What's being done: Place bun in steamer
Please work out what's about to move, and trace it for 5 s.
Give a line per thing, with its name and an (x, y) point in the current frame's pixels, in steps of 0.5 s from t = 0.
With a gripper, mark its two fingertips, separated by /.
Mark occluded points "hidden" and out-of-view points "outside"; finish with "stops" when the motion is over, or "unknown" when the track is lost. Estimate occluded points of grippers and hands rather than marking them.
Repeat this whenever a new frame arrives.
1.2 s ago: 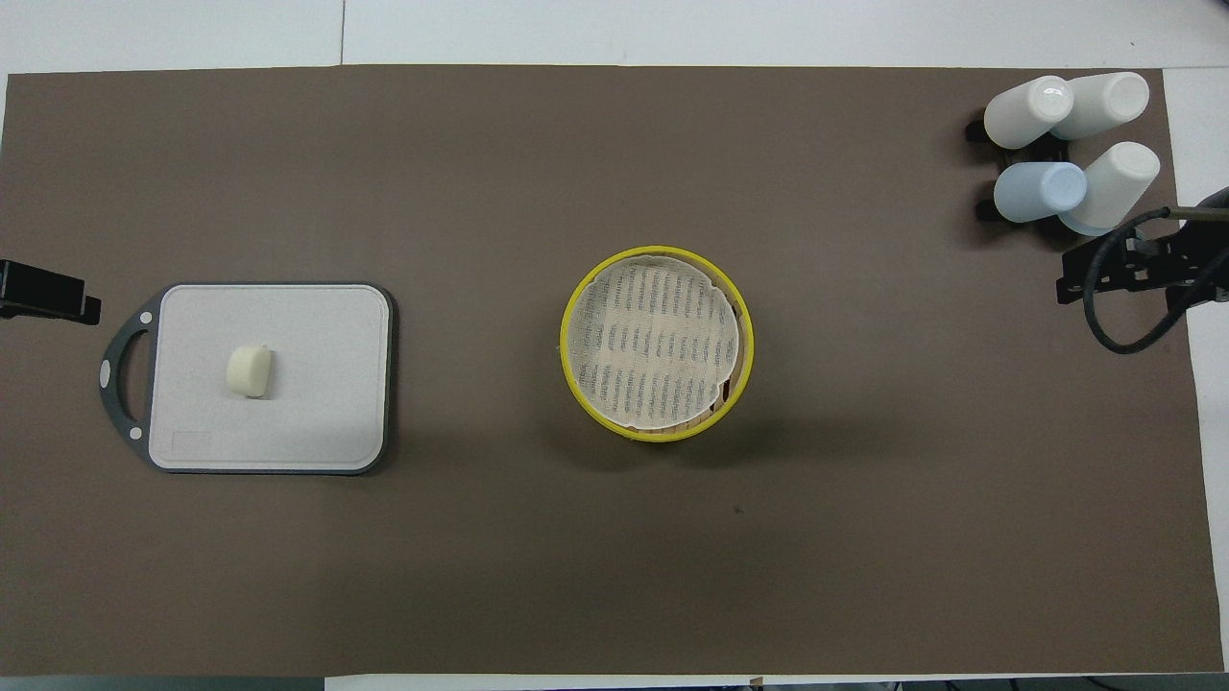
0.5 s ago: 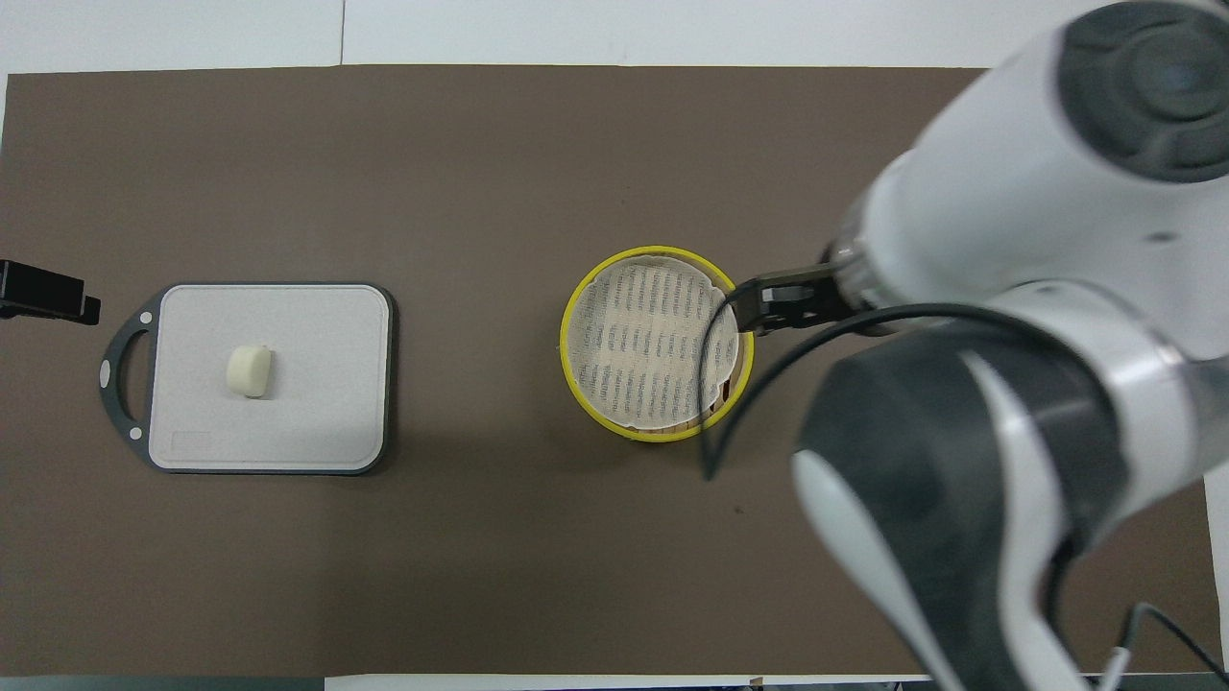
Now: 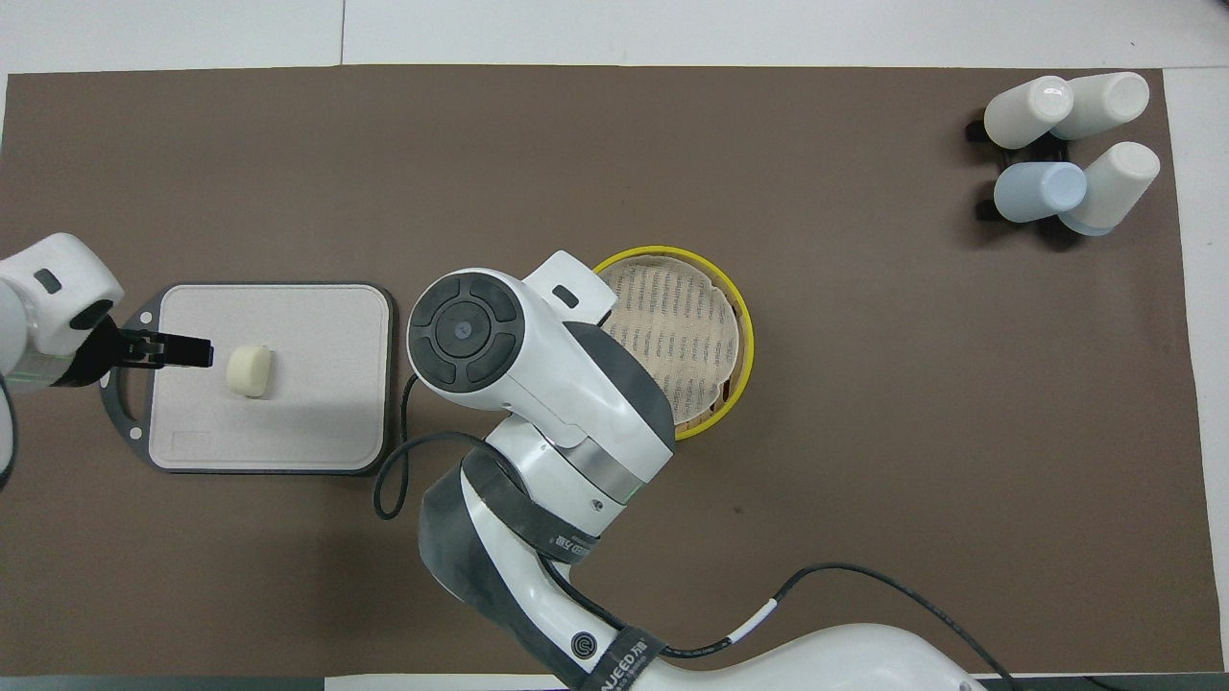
white bun: (248, 370) (248, 370) (248, 369) (255, 354) (280, 286) hidden hidden (636, 334) hidden hidden hidden
yellow-rimmed steamer lid: (657, 344) (657, 344) (659, 347) (702, 353) (941, 274) (1040, 267) (1037, 267) (1026, 264) (795, 289) (702, 314) (664, 335)
robot's left gripper: (197, 350)/(115, 349) (262, 357)/(192, 350) (271, 368)/(212, 360) (257, 363)/(232, 360) (325, 271)/(295, 276) (622, 312)/(594, 318) (646, 332)/(619, 337) (649, 316)/(580, 334) (261, 272)/(166, 294) (120, 302)/(17, 310) (115, 324)/(7, 328)
robot's right gripper: (591, 366)/(512, 372) (593, 367)/(516, 373) (577, 380)/(546, 382) (585, 371)/(578, 372) (840, 308)/(831, 310) (940, 313)/(932, 316) (938, 317)/(930, 320) (932, 317)/(925, 320) (727, 307)/(719, 309) (566, 366)/(558, 368) (578, 365)/(570, 366)

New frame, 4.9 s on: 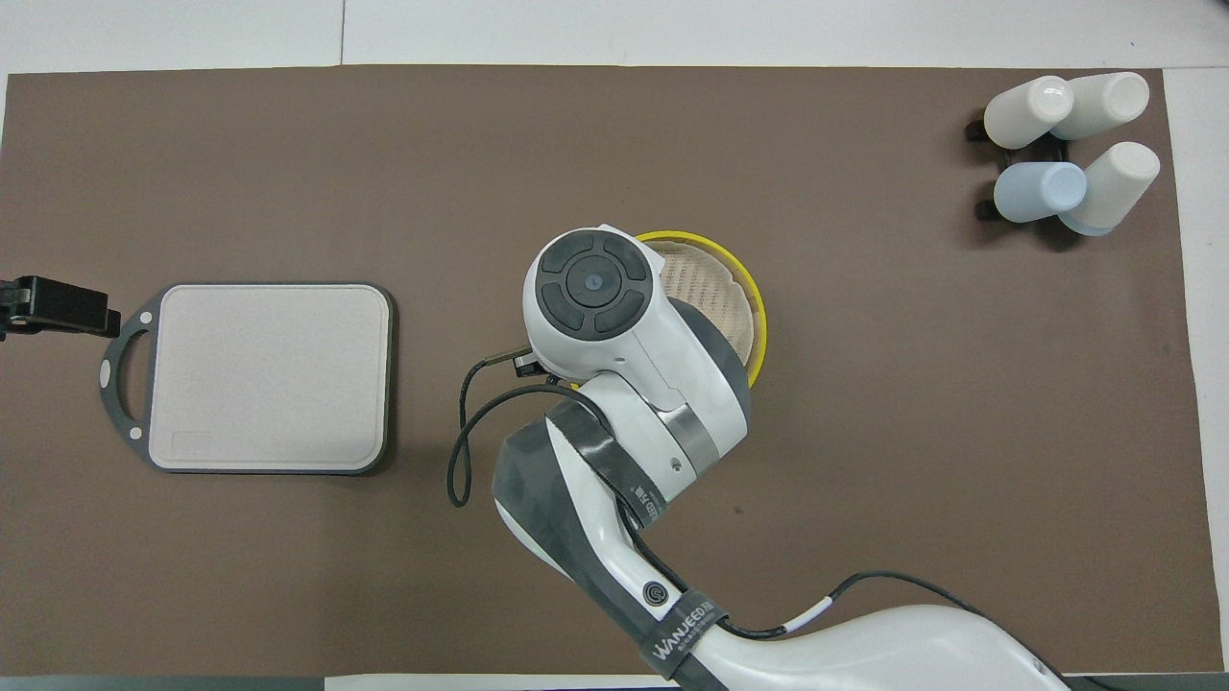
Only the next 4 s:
robot's left gripper: (107, 323)/outside (131, 331)/(23, 332) (135, 350)/(29, 353) stops
robot's right gripper: (578, 359)/(571, 360) (572, 373)/(564, 375) (567, 367)/(560, 369) (567, 364)/(551, 367) (597, 362)/(526, 378) (815, 301)/(728, 301) (1083, 348)/(977, 346) (1110, 321)/(1007, 315) (1126, 309)/(1022, 306)

